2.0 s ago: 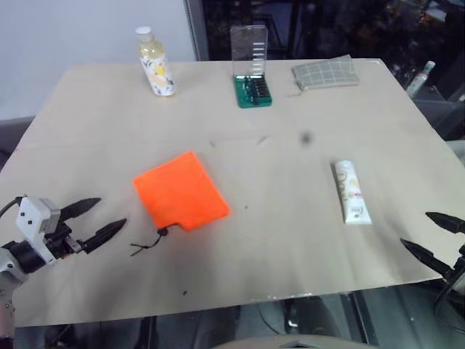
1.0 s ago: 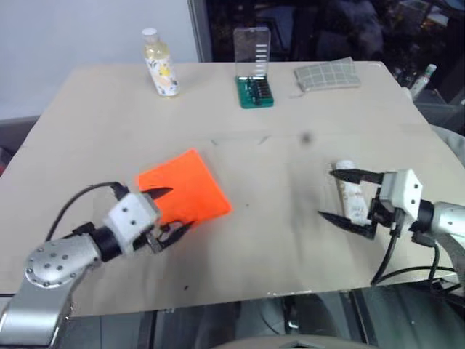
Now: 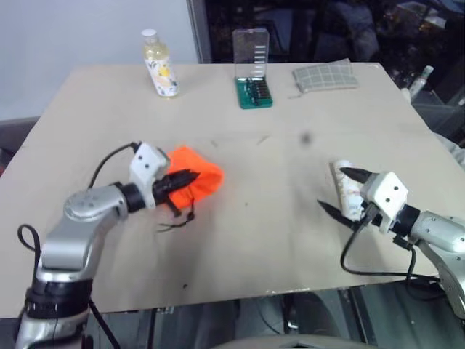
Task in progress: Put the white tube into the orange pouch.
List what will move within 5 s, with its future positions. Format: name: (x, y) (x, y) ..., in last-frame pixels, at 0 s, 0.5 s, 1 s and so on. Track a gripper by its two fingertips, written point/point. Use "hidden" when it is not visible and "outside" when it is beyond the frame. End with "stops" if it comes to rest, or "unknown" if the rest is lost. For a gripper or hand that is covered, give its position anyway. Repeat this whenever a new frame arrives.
orange drawstring pouch: (186, 178) (206, 174) (207, 174) (217, 176) (226, 178) (230, 175) (232, 175) (246, 156) (259, 136) (256, 140) (255, 142)
white tube: (352, 192) (348, 188) (329, 179) (289, 181) (248, 182) (247, 182) (244, 181) (253, 163) (262, 142) (259, 147) (256, 151)
left gripper: (195, 172)/(200, 174) (225, 159)/(229, 163) (227, 153)/(231, 156) (238, 166)/(242, 169) (249, 178)/(254, 182) (251, 170)/(255, 174) (254, 160)/(258, 163) (260, 130)/(263, 133) (255, 103)/(258, 106) (257, 105)/(260, 108) (260, 106)/(263, 109)
right gripper: (339, 169)/(317, 200) (354, 188)/(339, 197) (339, 186)/(330, 190) (305, 185)/(297, 190) (270, 183)/(264, 191) (272, 169)/(261, 181) (274, 152)/(257, 169) (289, 142)/(267, 158) (291, 162)/(269, 175) (277, 173)/(258, 184) (269, 174)/(253, 180)

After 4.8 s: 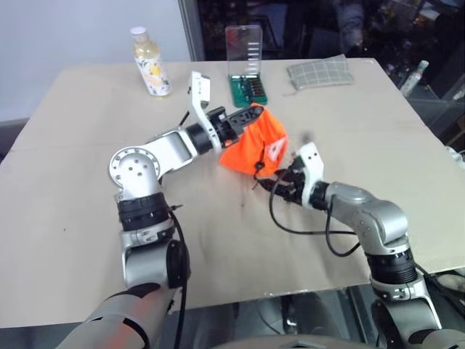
orange drawstring pouch: (256, 142) (254, 142) (254, 142) (254, 141) (256, 142) (277, 140) (277, 139) (277, 141) (284, 142) stops
white tube: (256, 151) (255, 151) (254, 151) (255, 151) (257, 152) (279, 147) hidden hidden hidden hidden hidden
left gripper: (260, 107)/(263, 110) (261, 106)/(264, 109) (260, 105)/(263, 107) (260, 104)/(263, 107) (262, 106)/(265, 109) (274, 98)/(277, 101) (283, 103)/(288, 106) (286, 98)/(295, 113) (305, 74)/(319, 101) (323, 69)/(333, 87) (325, 76)/(331, 95)
right gripper: (274, 172)/(256, 180) (262, 175)/(248, 182) (258, 180)/(246, 186) (251, 181)/(241, 187) (253, 173)/(247, 178) (289, 123)/(286, 127) (316, 39)/(313, 44) (318, 33)/(314, 39) (315, 60)/(311, 66) (319, 63)/(316, 69) (326, 61)/(322, 66)

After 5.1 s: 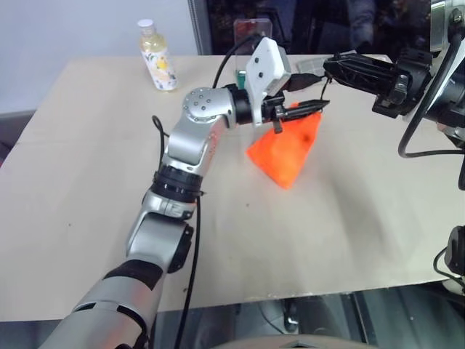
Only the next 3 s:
orange drawstring pouch: (286, 145) (286, 144) (286, 144) (262, 124) (238, 104) (250, 161) (255, 167)
left gripper: (323, 77)/(330, 102) (331, 58)/(339, 87) (331, 63)/(335, 82) (294, 64)/(297, 79) (256, 65)/(259, 76) (284, 137)/(286, 145) (250, 138)/(266, 158)
right gripper: (326, 60)/(323, 65) (325, 64)/(322, 70) (326, 65)/(323, 71) outside outside (397, 83)/(394, 87) (386, 166)/(363, 181)

